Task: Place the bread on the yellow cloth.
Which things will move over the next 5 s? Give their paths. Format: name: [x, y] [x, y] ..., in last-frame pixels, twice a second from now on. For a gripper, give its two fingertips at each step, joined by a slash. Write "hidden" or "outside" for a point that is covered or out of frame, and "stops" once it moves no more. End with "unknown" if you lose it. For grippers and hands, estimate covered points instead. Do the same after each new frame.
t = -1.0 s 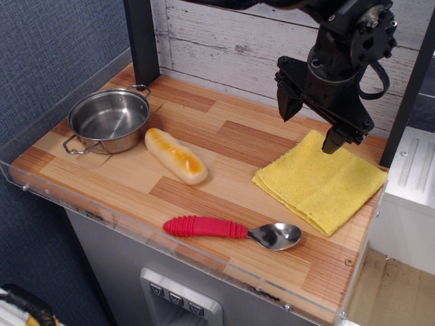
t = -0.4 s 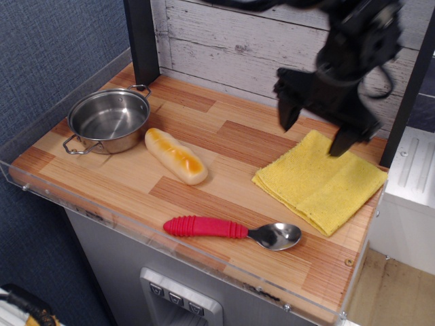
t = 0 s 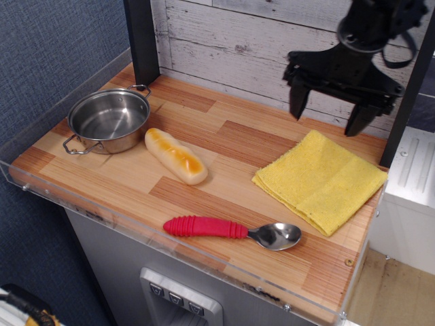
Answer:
toy bread loaf: [176, 156] [176, 156] [176, 156] [176, 156] [176, 156] [167, 161] stops
black robot gripper: [297, 119]/[349, 135] [247, 128]/[301, 121] [230, 137]/[277, 117] [181, 142]/[224, 124] [188, 152]/[232, 140] [191, 169]/[235, 156] [186, 136]/[232, 119] [164, 145]/[214, 127] [141, 162]/[192, 141] [146, 173]/[194, 154] [157, 181]/[203, 165]

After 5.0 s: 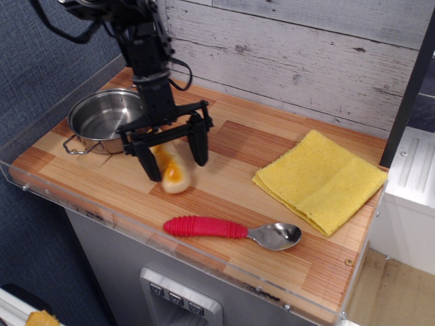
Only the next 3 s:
toy bread loaf: [167, 160] [179, 154] [190, 147] [225, 118] [249, 105] [267, 123] [285, 142]
black robot gripper: [157, 181]/[203, 165] [170, 180]/[212, 168] [181, 173]/[217, 165] [213, 143]/[250, 140] [235, 128]/[274, 129] [248, 144]/[291, 147] [262, 159]/[308, 165]

